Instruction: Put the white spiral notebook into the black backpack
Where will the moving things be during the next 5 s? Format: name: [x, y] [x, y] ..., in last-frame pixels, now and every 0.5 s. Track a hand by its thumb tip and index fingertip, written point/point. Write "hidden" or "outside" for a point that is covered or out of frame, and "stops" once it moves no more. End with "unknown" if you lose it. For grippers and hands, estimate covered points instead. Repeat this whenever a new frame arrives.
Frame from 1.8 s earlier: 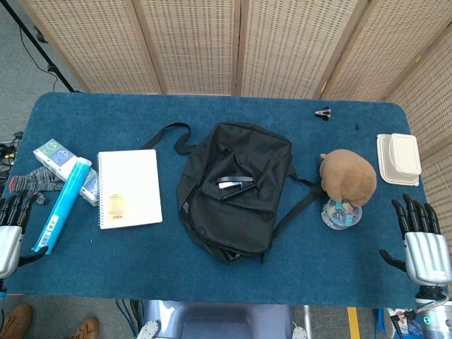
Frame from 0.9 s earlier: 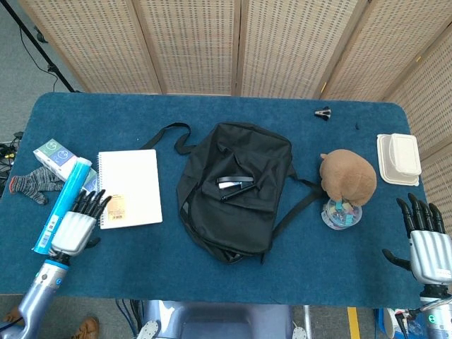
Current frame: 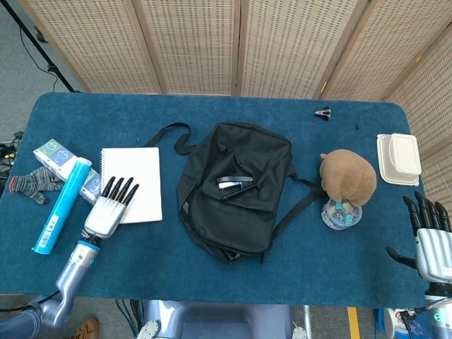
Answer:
white spiral notebook: [131, 186] [130, 178] [129, 169] [126, 163] [124, 162] [123, 162] [122, 162] [121, 164] [122, 167] [131, 179] [137, 195]
black and silver stapler: [236, 187] [236, 187] [236, 187] [236, 187] [236, 187] [236, 187] [236, 187] [237, 188] [237, 189] [233, 189] [229, 180]
left robot hand: [123, 212]/[138, 185] [117, 203]/[127, 187] [113, 187]/[119, 174] [111, 171]/[115, 157] [108, 166]/[112, 152] [106, 165]/[109, 152] [104, 165]/[107, 151] [102, 167]/[105, 154] [101, 170]/[105, 158] [104, 182]/[107, 171] [105, 194]/[109, 186]
right robot hand: [387, 249]/[404, 197] [370, 255]/[377, 203] [332, 255]/[327, 205] [285, 262]/[269, 219] [255, 264]/[236, 226] [240, 259]/[223, 223] [236, 254]/[220, 219] [242, 242]/[234, 219] [244, 237]/[237, 221] [239, 215]/[232, 202] [244, 192]/[240, 177]

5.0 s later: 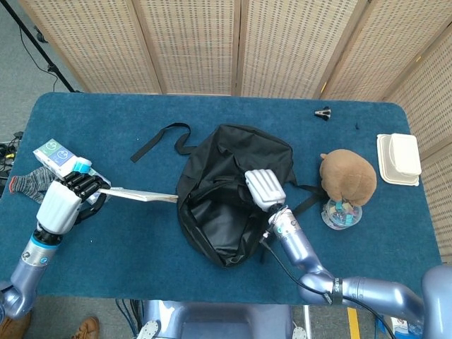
white spiral notebook: [137, 195] [157, 209] [187, 220] [212, 230] [213, 238] [212, 238] [216, 232] [221, 222] [225, 210] [227, 198] [227, 192]
black and silver stapler: [229, 180] hidden hidden hidden hidden hidden hidden [235, 178] [236, 179] [238, 179] [238, 176]
left robot hand: [105, 194]/[109, 186] [127, 210]/[133, 203] [161, 221]/[170, 214] [188, 232]/[198, 226] [189, 242]/[198, 237] [189, 247]/[200, 246] [198, 245]/[208, 246] [209, 234]/[219, 234] [216, 222]/[226, 222] [220, 209]/[229, 208] [220, 205]/[230, 201]
right robot hand: [244, 192]/[240, 177] [249, 186]/[246, 171] [255, 188]/[249, 171] [260, 189]/[253, 170] [262, 189]/[255, 169] [263, 189]/[255, 168] [262, 189]/[254, 169] [262, 193]/[254, 172] [264, 198]/[256, 177] [263, 203]/[255, 183] [264, 204]/[256, 183]

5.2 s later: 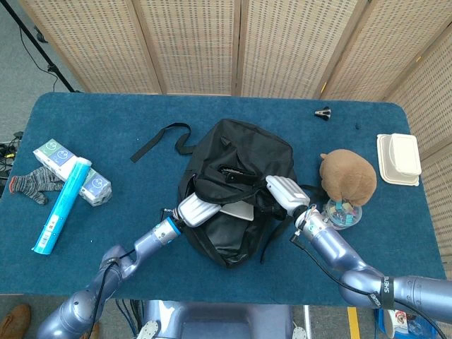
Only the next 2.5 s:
black and silver stapler: [238, 174] [237, 177] hidden [241, 186] stops
left robot hand: [221, 205]/[230, 199] [216, 215]/[230, 206] [194, 219]/[213, 200] [166, 201]/[182, 172] [136, 188]/[142, 145] [93, 201]/[85, 151]
right robot hand: [266, 203]/[257, 183] [270, 198]/[263, 179] [283, 196]/[276, 177] [279, 207]/[271, 189] [272, 241]/[255, 205] [311, 239]/[297, 190]

